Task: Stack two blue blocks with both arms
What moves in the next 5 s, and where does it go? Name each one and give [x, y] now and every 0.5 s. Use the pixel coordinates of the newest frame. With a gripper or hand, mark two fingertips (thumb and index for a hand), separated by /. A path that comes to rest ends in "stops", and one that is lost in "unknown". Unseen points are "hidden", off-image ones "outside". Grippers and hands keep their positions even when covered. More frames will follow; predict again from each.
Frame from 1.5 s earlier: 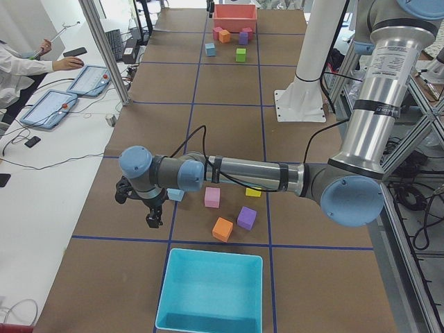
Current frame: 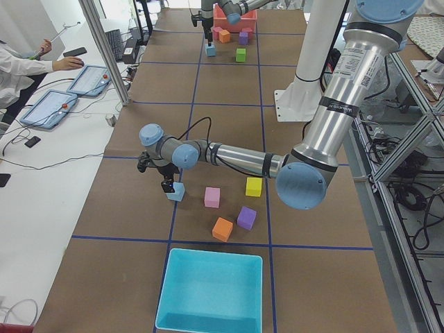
light blue block: [176, 191] [176, 191] [176, 191] [176, 191] [176, 190] [176, 189] [176, 189] [176, 187] [172, 174] [170, 162] [173, 152]
light blue block: [210, 49] [210, 49] [210, 49] [210, 49] [210, 50] [210, 50] [210, 50] [210, 50] [208, 57] [207, 64] [207, 79]
left gripper: [168, 192]/[171, 187] [168, 195]/[171, 189] [167, 200]/[170, 193] [168, 198]/[171, 191] [169, 196]/[172, 189] [170, 194]/[173, 187] [170, 194]/[173, 186] [170, 192]/[173, 184] [167, 179]/[170, 172] [166, 166]/[168, 160] [169, 157]/[171, 150]
right gripper: [210, 46]/[210, 42] [210, 46]/[210, 42] [210, 46]/[210, 42] [209, 48]/[210, 44] [209, 50]/[210, 46] [209, 52]/[210, 48] [209, 52]/[210, 48] [209, 53]/[210, 48] [207, 59]/[208, 54] [205, 67]/[206, 62] [205, 82]/[206, 77]
hand on the right: [75, 59]/[84, 63] [75, 59]/[84, 63] [76, 58]/[85, 63] [89, 50]/[97, 54] [101, 42]/[108, 45] [114, 34]/[120, 36] [114, 34]/[120, 36] [112, 35]/[118, 37] [92, 48]/[100, 52] [76, 60]/[84, 64] [76, 60]/[84, 64]

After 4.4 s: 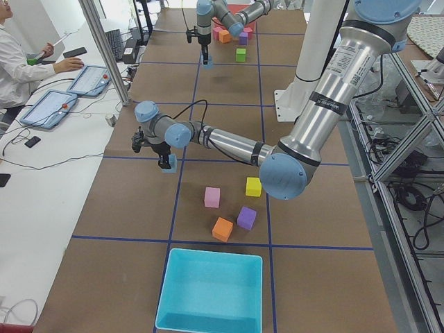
light blue block: [169, 164] [172, 154] [175, 144] [179, 135] [183, 126] [189, 114] [196, 102] [202, 90] [206, 93] hidden hidden
light blue block: [207, 62] [207, 77] [207, 92] hidden hidden hidden hidden [207, 103] stops
left gripper: [165, 168]/[167, 161] [169, 158]/[171, 151] [173, 148]/[174, 142] [177, 140]/[178, 133] [182, 131]/[183, 125] [189, 119]/[189, 113] [196, 106]/[196, 100] [202, 95]/[202, 88] [205, 97]/[206, 90] [198, 105]/[198, 99] [187, 116]/[187, 111]
right gripper: [205, 65]/[206, 60] [205, 80]/[206, 74] [205, 95]/[206, 89] [205, 100]/[206, 95] [206, 103]/[207, 97] [201, 90]/[202, 85] [195, 74]/[196, 70] [190, 60]/[191, 56] [191, 60]/[191, 56] [191, 52]/[192, 48] [192, 40]/[193, 37]
hand on the right: [76, 60]/[84, 64] [76, 60]/[84, 64] [76, 60]/[84, 64] [76, 60]/[84, 65] [76, 60]/[84, 65] [76, 60]/[84, 65] [76, 60]/[84, 65] [76, 60]/[84, 65] [76, 60]/[84, 65] [63, 60]/[72, 64] [46, 60]/[55, 64]

